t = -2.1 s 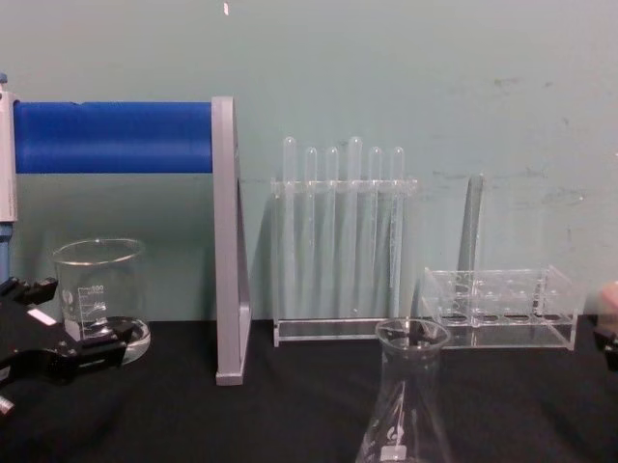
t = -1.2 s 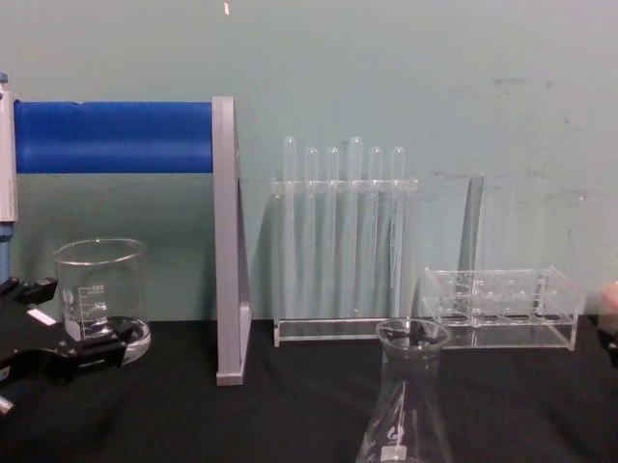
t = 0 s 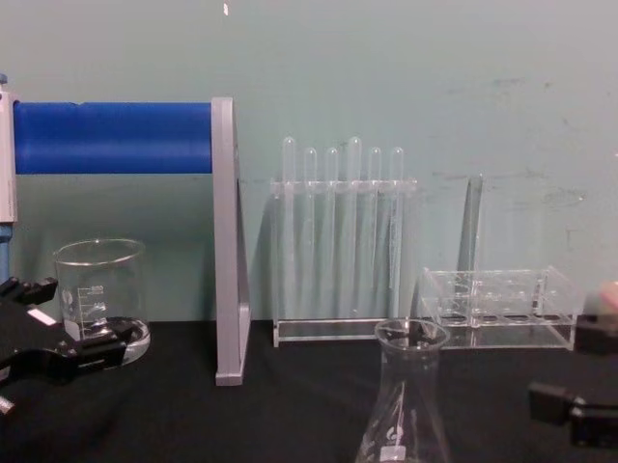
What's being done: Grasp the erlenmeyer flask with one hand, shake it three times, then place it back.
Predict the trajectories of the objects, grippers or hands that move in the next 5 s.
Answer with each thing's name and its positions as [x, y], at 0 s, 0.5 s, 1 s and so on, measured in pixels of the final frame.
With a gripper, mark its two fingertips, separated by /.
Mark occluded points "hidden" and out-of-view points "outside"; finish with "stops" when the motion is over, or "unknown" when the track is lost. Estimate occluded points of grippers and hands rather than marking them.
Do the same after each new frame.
robot's right gripper: [536, 393]/[582, 332] [468, 398]/[506, 341] [412, 385]/[452, 336] [383, 381]/[423, 333] [373, 381]/[413, 334] [368, 385]/[409, 338] [368, 385]/[410, 338] [369, 384]/[410, 338] [375, 373]/[400, 345] [379, 369]/[398, 348] [378, 371]/[397, 350]

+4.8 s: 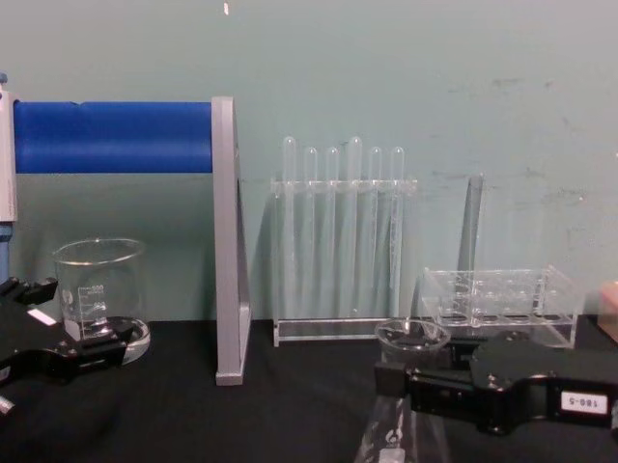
glass erlenmeyer flask: [404, 442] [416, 409] [471, 340] [523, 295] [533, 299] [425, 318] [392, 316] [481, 300] [576, 291] [514, 290] [388, 304]
robot's right gripper: [379, 370]/[398, 349] [387, 347]/[409, 329] [453, 240]/[483, 231] [519, 209]/[553, 202] [538, 214]/[574, 207] [414, 231]/[447, 221] [328, 244]/[362, 230] [444, 218]/[482, 209] [603, 214]/outside [504, 209]/[543, 202] [350, 226]/[387, 214]

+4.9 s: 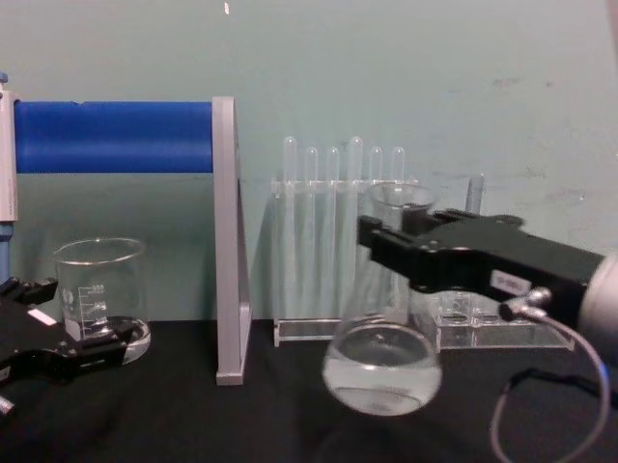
glass erlenmeyer flask: [388, 305] [385, 300] [422, 298] [458, 295] [494, 293] [402, 296] [490, 290] [580, 289] [616, 294] [540, 312] [462, 329]
robot's right gripper: [374, 223]/[410, 213] [358, 221]/[394, 210] [530, 203]/[570, 195] outside [487, 218]/[524, 209] [356, 224]/[390, 213] [448, 209]/[483, 201] outside [615, 217]/outside [440, 233]/[476, 223] [399, 242]/[433, 231]

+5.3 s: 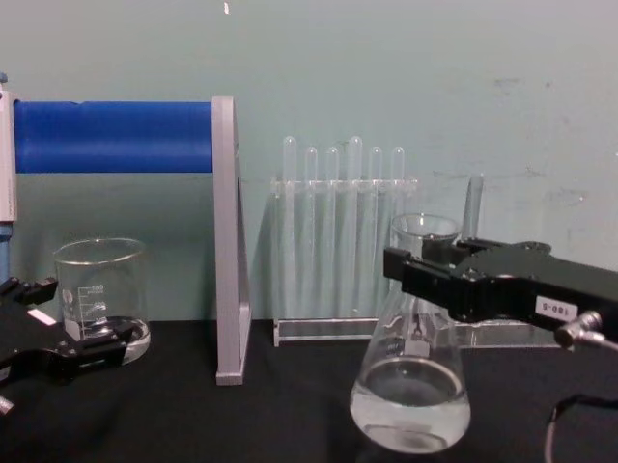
glass erlenmeyer flask: [415, 340] [415, 368] [411, 394] [411, 410] [411, 422] [411, 427] stops
robot's right gripper: [393, 255]/[425, 243] [390, 288]/[419, 273] [389, 314]/[415, 297] [389, 334]/[415, 317] [386, 347]/[411, 329] [384, 351]/[410, 333] [388, 355]/[413, 337] [388, 355]/[413, 337] [387, 355]/[413, 338] [380, 362]/[418, 336] [373, 369]/[428, 329]

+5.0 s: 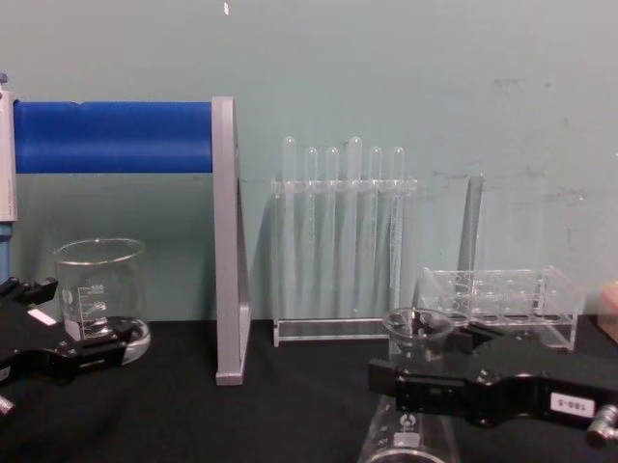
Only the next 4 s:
robot's right gripper: [373, 369]/[428, 329] [372, 368]/[428, 329] [404, 382]/[457, 338] [500, 374]/[556, 333] [546, 314]/outside [503, 335]/[575, 324] [500, 367]/[572, 354] stops

